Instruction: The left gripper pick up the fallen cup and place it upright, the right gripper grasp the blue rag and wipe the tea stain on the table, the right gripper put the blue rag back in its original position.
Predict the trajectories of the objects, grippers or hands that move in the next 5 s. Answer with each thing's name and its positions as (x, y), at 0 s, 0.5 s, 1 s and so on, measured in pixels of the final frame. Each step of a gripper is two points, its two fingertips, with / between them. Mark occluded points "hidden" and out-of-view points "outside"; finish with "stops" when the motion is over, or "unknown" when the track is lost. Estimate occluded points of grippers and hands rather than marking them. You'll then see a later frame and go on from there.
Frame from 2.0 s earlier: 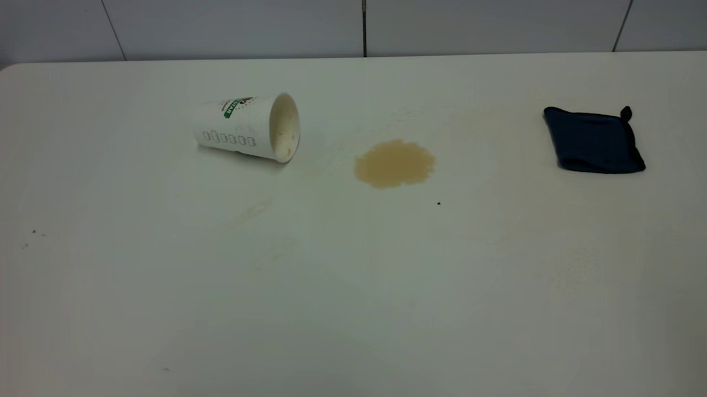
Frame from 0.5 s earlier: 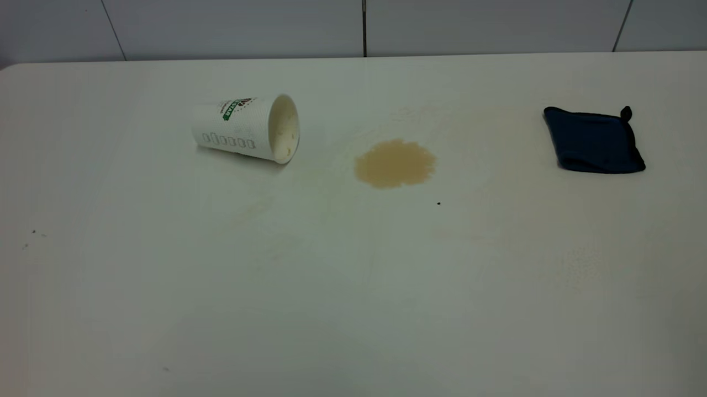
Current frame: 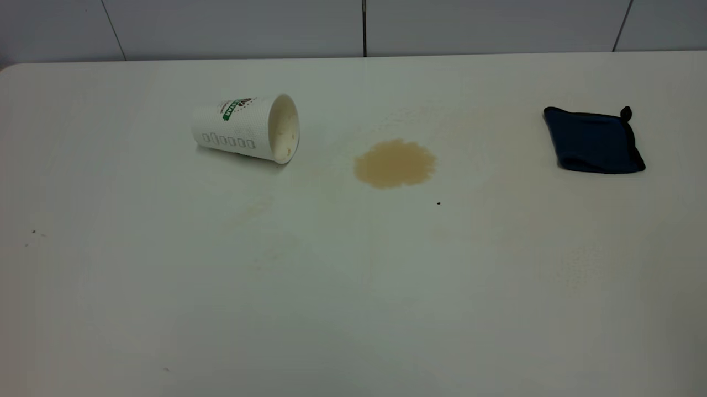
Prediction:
white paper cup: (249, 128) (249, 128) (249, 128) (249, 128) (249, 128) (249, 128) (247, 128) (246, 129) (244, 114) (242, 89) (249, 78)
robot's left gripper: outside outside outside outside outside (213, 28)/(264, 71) (252, 69)/(295, 105) (250, 92)/(289, 126) (231, 93)/(247, 108) (237, 37)/(237, 38) (236, 49)/(236, 49)

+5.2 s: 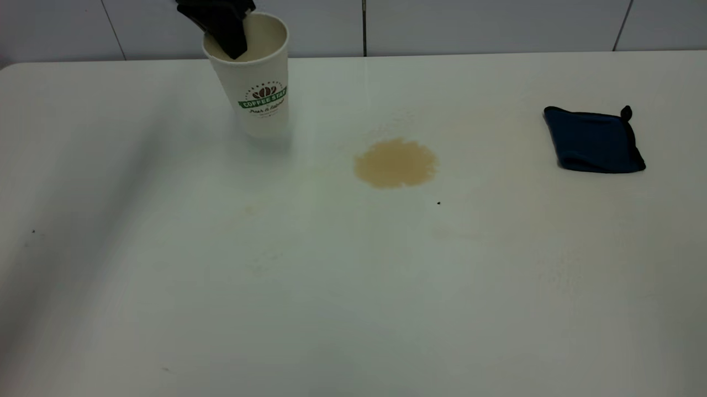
white paper cup: (252, 74) (249, 106) (256, 128) stops
robot's left gripper: (239, 52)/(239, 52) (234, 94)/(236, 95) (220, 98)/(250, 106) outside outside outside stops

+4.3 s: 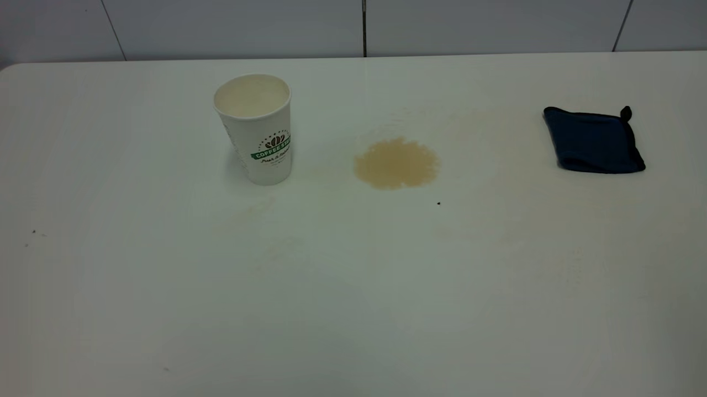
dark blue rag: (594, 141) (594, 141) (594, 141) (594, 141) (594, 141) (594, 141) (594, 141) (594, 141) (594, 141) (588, 142) (529, 151)
robot's right gripper: outside outside outside outside outside outside (596, 83)/(654, 78) (552, 128)/(600, 124) (575, 137)/(621, 136) (587, 143)/(607, 143) (534, 150)/(537, 150)

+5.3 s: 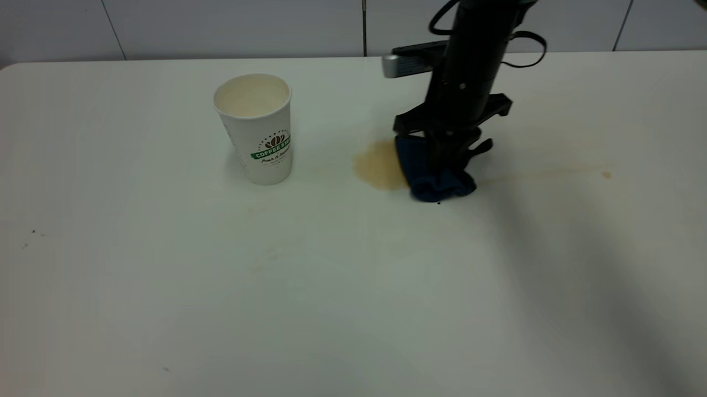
dark blue rag: (435, 168) (379, 178) (389, 170) (496, 136) (477, 133) (398, 170) (376, 191) (472, 168) (554, 150) (578, 147) (578, 147)
robot's right gripper: (436, 164)/(439, 163) (346, 195)/(349, 194) (372, 160)/(375, 159) (501, 125)/(505, 125) (463, 122)/(466, 122) (355, 164)/(358, 164) (378, 200)/(381, 199) (480, 165)/(484, 164) (576, 148)/(581, 148) (572, 118)/(624, 118) (588, 2)/(645, 4)

